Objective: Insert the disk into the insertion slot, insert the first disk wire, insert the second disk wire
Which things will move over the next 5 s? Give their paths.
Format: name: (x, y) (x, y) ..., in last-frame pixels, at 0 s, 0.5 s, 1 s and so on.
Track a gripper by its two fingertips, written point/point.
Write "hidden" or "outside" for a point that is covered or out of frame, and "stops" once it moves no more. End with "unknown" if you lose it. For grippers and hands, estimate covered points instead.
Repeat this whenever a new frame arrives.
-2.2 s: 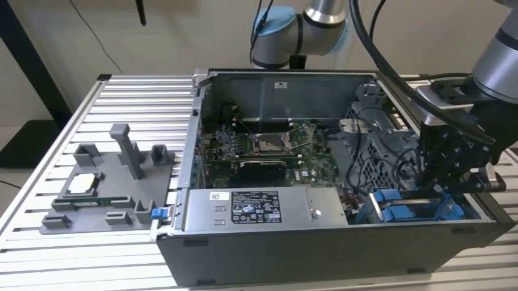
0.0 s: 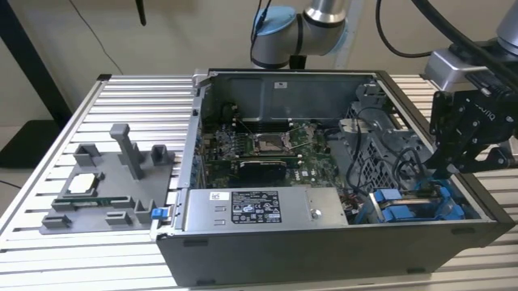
gripper: (425, 145)/(461, 193) (426, 144)/(462, 193) (427, 143)/(463, 191) (430, 141)/(466, 189) (430, 139)/(467, 187) (431, 138)/(468, 186) (438, 137)/(477, 184) (445, 136)/(484, 183) (447, 134)/(485, 181) (449, 133)/(487, 181) (456, 133)/(496, 181)

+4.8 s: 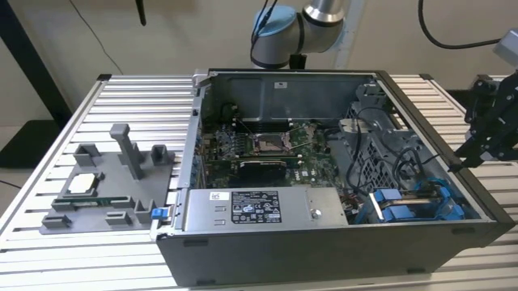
gripper: (453, 133)/(491, 181) (459, 133)/(497, 181) (458, 131)/(495, 180) (457, 132)/(493, 182) (458, 136)/(493, 187) (456, 136)/(490, 187) (455, 136)/(487, 187) (454, 137)/(484, 188) (452, 137)/(481, 188) (455, 167)/(455, 167) (454, 166)/(454, 166)

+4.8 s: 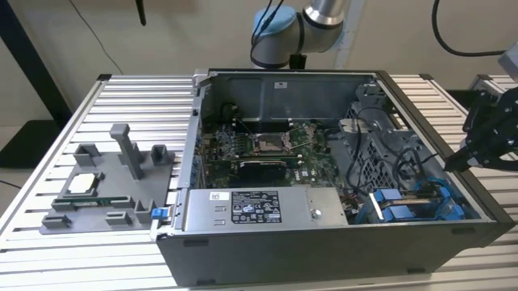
black disk cable with connector: (435, 157) (430, 152) (421, 149) (410, 147) (404, 148) (399, 149) (398, 151) (401, 155) (402, 157) stops
gripper: (455, 167)/(455, 167) (452, 163)/(452, 163) (441, 155)/(441, 155) (427, 154)/(427, 154) (412, 154)/(412, 154) (410, 154)/(410, 154) (411, 158)/(411, 158) (414, 163)/(414, 163) (414, 166)/(414, 166) (415, 168)/(415, 168) (415, 171)/(415, 171)

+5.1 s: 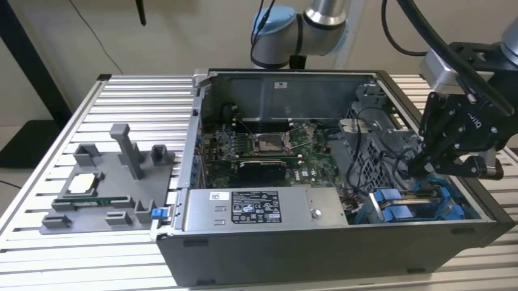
gripper: (416, 172)/(416, 172) (418, 175)/(418, 175) (418, 177)/(418, 177) (418, 177)/(418, 177) (418, 177)/(418, 177) (417, 180)/(417, 180) (418, 183)/(418, 183) (418, 185)/(418, 185) stops

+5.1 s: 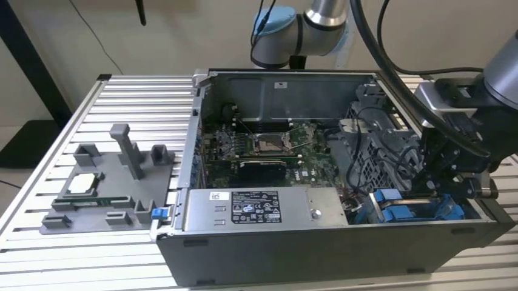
gripper: (420, 188)/(420, 188) (420, 188)/(420, 188) (419, 188)/(419, 188) (417, 190)/(417, 190) (410, 163)/(432, 215) (414, 156)/(438, 209) (420, 147)/(446, 200) (425, 139)/(452, 193) stops

